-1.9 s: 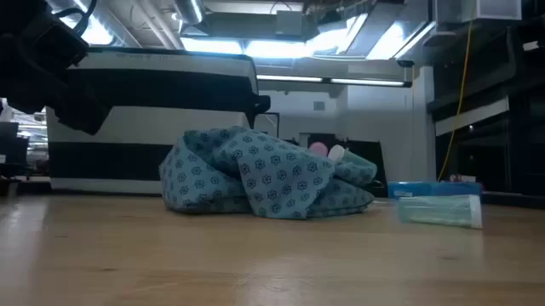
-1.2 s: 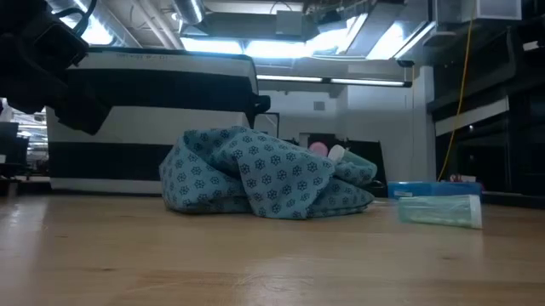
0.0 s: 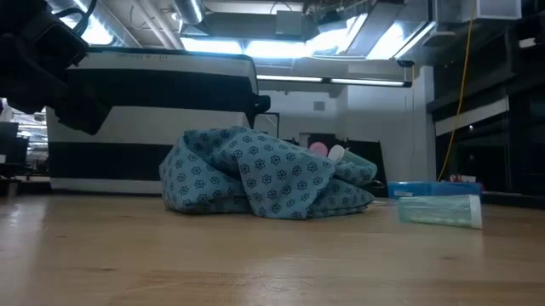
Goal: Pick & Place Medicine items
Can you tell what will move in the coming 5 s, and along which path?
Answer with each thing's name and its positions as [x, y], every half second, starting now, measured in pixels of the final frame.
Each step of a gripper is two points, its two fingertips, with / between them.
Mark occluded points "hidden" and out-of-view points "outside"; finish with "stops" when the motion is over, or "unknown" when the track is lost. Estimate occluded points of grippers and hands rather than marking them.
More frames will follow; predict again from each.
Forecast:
left gripper: [92, 133]/[99, 126] [92, 133]/[99, 126] [92, 133]/[99, 126] [102, 114]/[119, 111] [111, 98]/[133, 97] [135, 52]/[139, 37] [143, 39]/[142, 13] [140, 48]/[142, 20] [149, 22]/[136, 0] [192, 0]/[186, 0] [245, 44]/[257, 19]
right gripper: outside [436, 62]/[439, 51] [424, 71]/[434, 33] [427, 76]/[433, 35] [427, 78]/[433, 36] [427, 78]/[433, 35] [434, 89]/[438, 49] [441, 102]/[444, 61] [437, 101]/[441, 61] [429, 84]/[432, 44] [428, 82]/[432, 43]

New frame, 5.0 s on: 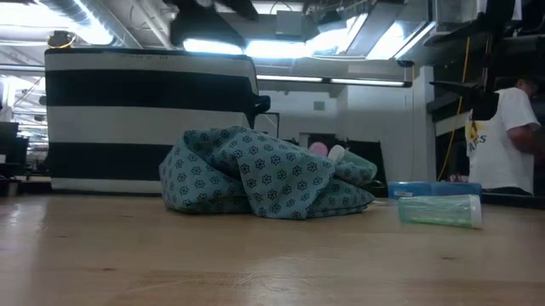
white medicine bottle: hidden hidden hidden hidden [272, 128] [241, 59] hidden hidden hidden hidden hidden
left gripper: [245, 44]/[257, 19] [278, 135]/[297, 126] [253, 162]/[272, 155] [252, 159]/[267, 158] [253, 139]/[268, 143] [219, 58]/[233, 58] outside outside outside outside outside
right gripper: [428, 82]/[432, 43] [425, 74]/[433, 29] [425, 74]/[432, 29] [425, 79]/[430, 36] [425, 80]/[429, 38] [425, 83]/[428, 41] [425, 88]/[427, 46] [425, 91]/[426, 49] stops

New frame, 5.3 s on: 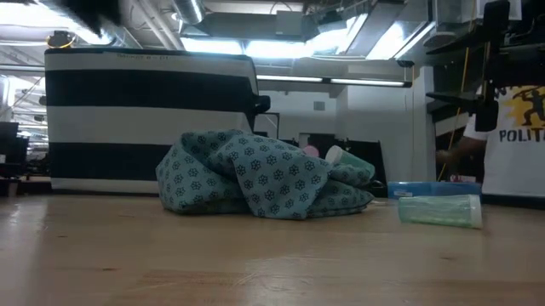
slim white medicine bottle: hidden hidden hidden hidden hidden [215, 88] [185, 54] hidden hidden hidden hidden
left gripper: [100, 37]/[119, 25] [210, 91]/[220, 82] [238, 148]/[249, 147] [228, 166]/[235, 169] [219, 120]/[218, 125] [210, 75]/[202, 82] [177, 33]/[169, 40] outside outside outside outside
right gripper: [425, 94]/[426, 53] [425, 94]/[426, 53] [425, 94]/[426, 53] [425, 94]/[426, 53] [425, 94]/[426, 53] [425, 94]/[426, 54] [425, 99]/[424, 58] [425, 104]/[423, 64] [426, 107]/[423, 68] stops

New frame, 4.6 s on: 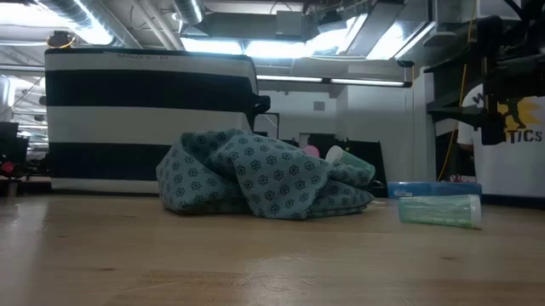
left gripper: outside outside outside [211, 34]/[218, 27] [277, 90]/[282, 92] [285, 141]/[290, 145] [274, 168]/[278, 174] [268, 172]/[272, 178] [264, 166]/[276, 171] [282, 117]/[297, 122] outside

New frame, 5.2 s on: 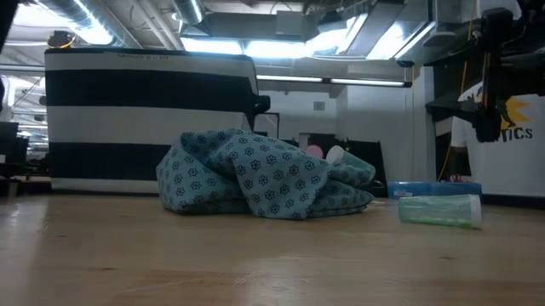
left gripper: outside outside outside outside outside outside outside outside outside [203, 0]/[209, 0] [289, 35]/[303, 13]
right gripper: [426, 105]/[423, 65] [426, 106]/[423, 68] [426, 107]/[423, 68] [426, 107]/[423, 68] [426, 107]/[423, 68] [426, 107]/[423, 68] [426, 107]/[423, 68] [426, 107]/[423, 68] [426, 107]/[423, 68] [423, 97]/[427, 52] [430, 73]/[440, 24]

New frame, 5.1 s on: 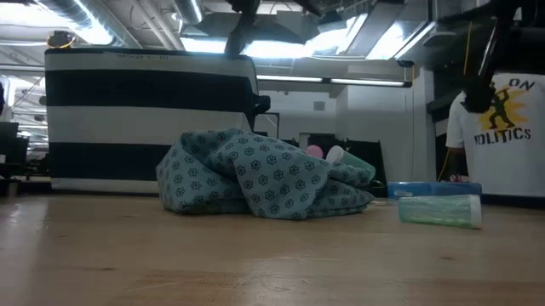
translucent green pill bottle with white cap: [440, 211] [440, 211] [440, 211] [440, 211] [440, 211] [439, 203] [435, 163] [430, 123] [482, 48] [473, 0] hidden
right gripper: [432, 68]/[443, 19] [423, 62]/[433, 25] [421, 106]/[432, 86] [424, 128]/[442, 129] [439, 170]/[463, 176] [451, 196]/[479, 207] [447, 157]/[474, 170] [444, 117]/[470, 133] [485, 54]/[504, 71] outside outside

